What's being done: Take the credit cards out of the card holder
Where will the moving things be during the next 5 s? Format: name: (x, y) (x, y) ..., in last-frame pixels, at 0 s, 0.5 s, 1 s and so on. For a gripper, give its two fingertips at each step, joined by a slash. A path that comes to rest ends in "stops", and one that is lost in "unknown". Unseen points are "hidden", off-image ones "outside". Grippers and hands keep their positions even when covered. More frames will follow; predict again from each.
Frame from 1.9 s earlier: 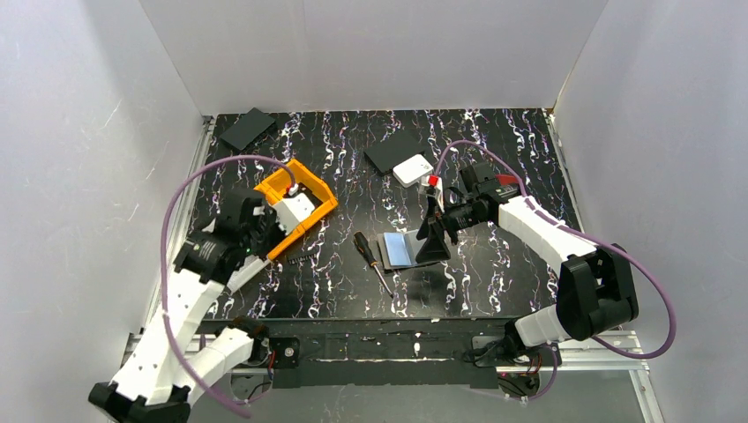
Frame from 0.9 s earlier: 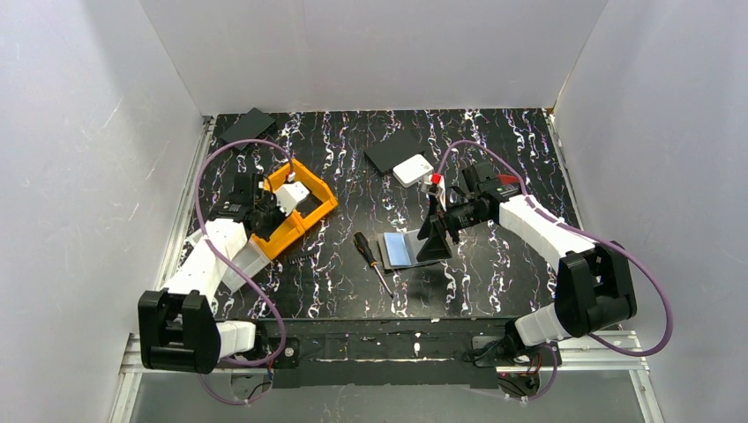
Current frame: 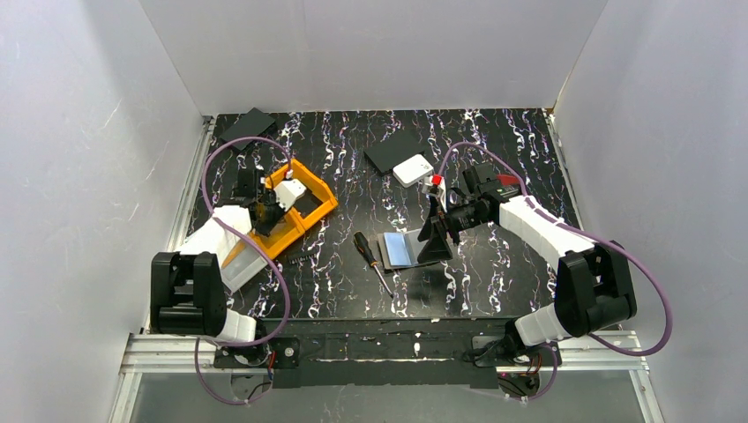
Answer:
robot's left gripper: (270, 223)/(272, 225) (261, 210)/(264, 213) (250, 191)/(284, 197) (313, 241)/(331, 238) (378, 264)/(399, 265) (404, 251)/(408, 251) (402, 255)/(403, 255) (404, 253)/(406, 253) stops
robot's right gripper: (417, 260)/(418, 240) (417, 260)/(418, 241) (424, 258)/(427, 235) (433, 250)/(442, 229) (435, 242)/(436, 239) (433, 242)/(433, 242) (434, 243)/(434, 243) (433, 244)/(433, 244) (432, 244)/(433, 243) (430, 247)/(432, 244) (426, 251)/(428, 248)

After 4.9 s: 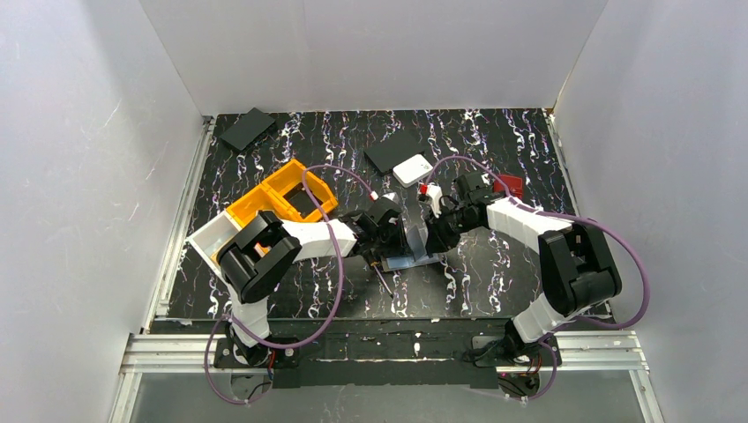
robot's right gripper: (424, 252)/(427, 249) (420, 255)/(422, 251) (416, 258)/(419, 253) (415, 260)/(418, 256) (415, 262)/(418, 257) (412, 264)/(414, 259) stops

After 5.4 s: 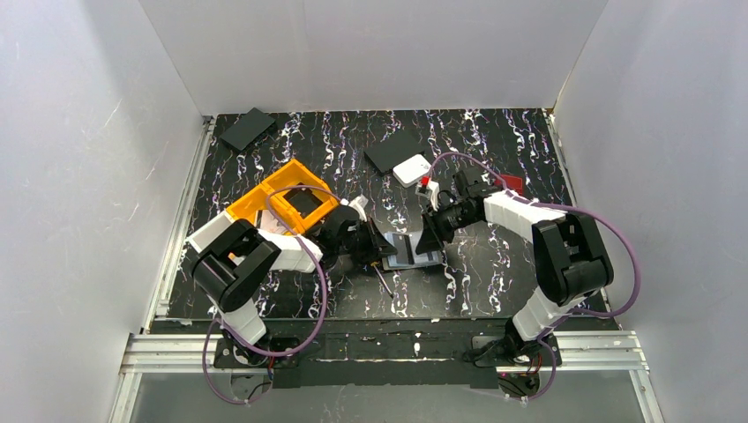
grey card holder with blue sleeves: (411, 250) (412, 248) (413, 246) (414, 248) (415, 252) (415, 253) (411, 252) (409, 240) (410, 234) (415, 234) (417, 232)
black credit card: (402, 249) (406, 246) (409, 244) (410, 246) (409, 251) (408, 252) (406, 251) (411, 238) (415, 232) stops
robot's left gripper: (396, 251)/(396, 251) (402, 247)/(402, 247) (405, 243)/(405, 243) (405, 245)/(405, 245) (402, 251)/(403, 251) (405, 250)/(405, 250) (404, 247)/(404, 247) (409, 234)/(409, 234) (413, 230)/(413, 230) stops
robot's right gripper: (416, 251)/(419, 246) (417, 244)/(421, 240) (421, 241)/(424, 238) (420, 236)/(424, 233) (421, 234)/(427, 232) (421, 235)/(427, 233) (421, 236)/(426, 235) (421, 236)/(424, 235) (422, 233)/(424, 232) stops

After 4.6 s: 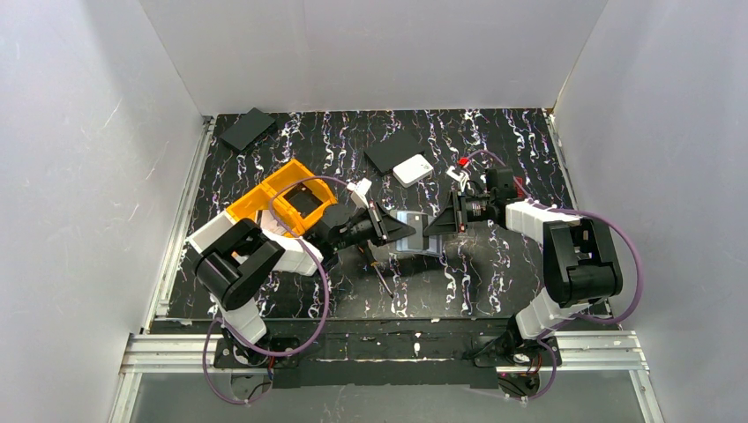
grey card holder with blue sleeves: (416, 234) (417, 231) (406, 234) (399, 239) (399, 247) stops
black credit card: (417, 231) (421, 230) (425, 231) (429, 231) (432, 230) (435, 231) (438, 244) (439, 250) (440, 253) (429, 252) (421, 244)
robot's left gripper: (415, 230)/(415, 230) (414, 229)/(415, 229) (406, 229)/(406, 229) (398, 239)/(398, 239) (385, 243)/(388, 242) (353, 231)/(376, 230) (368, 228)/(387, 242) (410, 220)/(425, 245) (431, 233)/(438, 249) (438, 247)/(438, 247) (410, 249)/(410, 249)
robot's right gripper: (423, 232)/(424, 232) (426, 230)/(426, 230) (428, 230)/(428, 230) (437, 230)/(437, 230) (438, 231)/(438, 231) (439, 231)/(439, 231) (444, 235)/(444, 235) (445, 248)/(445, 248) (445, 251)/(445, 251) (446, 254)/(445, 248) (446, 255)/(443, 235)

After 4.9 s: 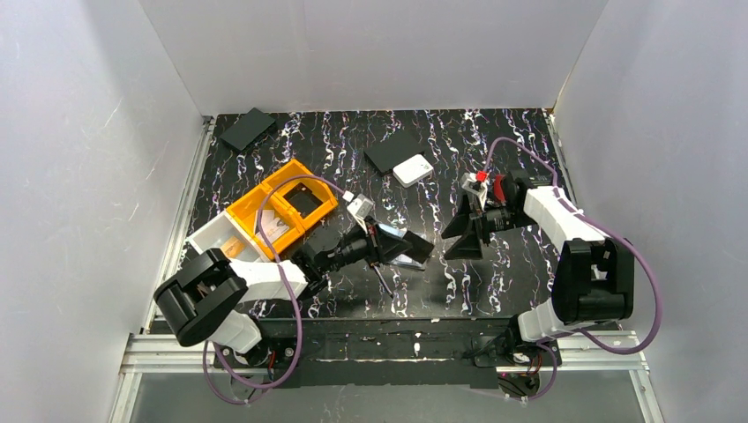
black credit card: (418, 247) (429, 237) (431, 229) (431, 228) (430, 244) (430, 251) (429, 251) (408, 244) (356, 223) (315, 197) (310, 188)
robot's left gripper: (411, 242)/(411, 242) (428, 230)/(428, 230) (424, 224)/(427, 227) (378, 207)/(398, 221) (402, 225)/(410, 253) (425, 236)/(427, 252) (430, 248)/(430, 248) (404, 248)/(404, 248) (330, 210)/(330, 210) (313, 186)/(313, 186) (309, 187)/(309, 187)
robot's right gripper: (444, 255)/(442, 236) (439, 241)/(436, 230) (437, 232)/(437, 232) (440, 234)/(440, 234) (437, 251)/(437, 251) (436, 254)/(436, 254) (436, 254)/(436, 254) (442, 260)/(439, 239) (444, 256)/(442, 235) stops

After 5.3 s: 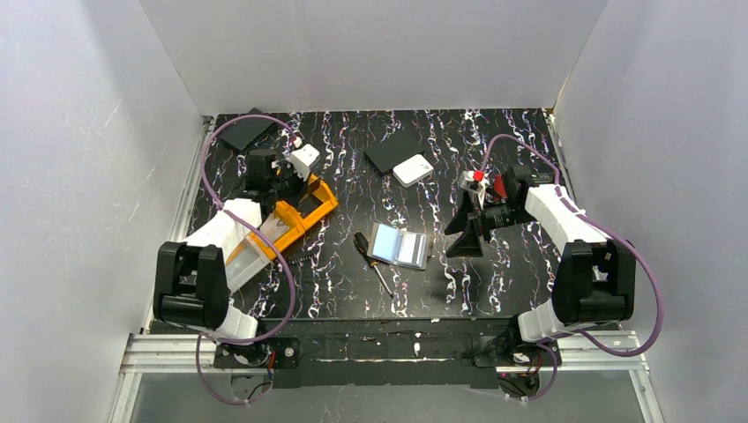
robot's left gripper: (308, 187)/(308, 187) (307, 194)/(307, 194) (307, 198)/(308, 199) (303, 194)/(303, 194) (299, 189)/(299, 189) (287, 177)/(294, 182) (277, 152)/(301, 159) (327, 217)/(346, 219) (376, 251)/(402, 258) (395, 248)/(419, 256) (399, 249)/(420, 258)
robot's right gripper: (446, 253)/(444, 232) (446, 253)/(445, 232) (446, 253)/(445, 232) (446, 252)/(446, 232) (447, 251)/(447, 231) (447, 251)/(447, 231) (448, 252)/(447, 232) (452, 250)/(454, 230) (455, 247)/(459, 227) stops

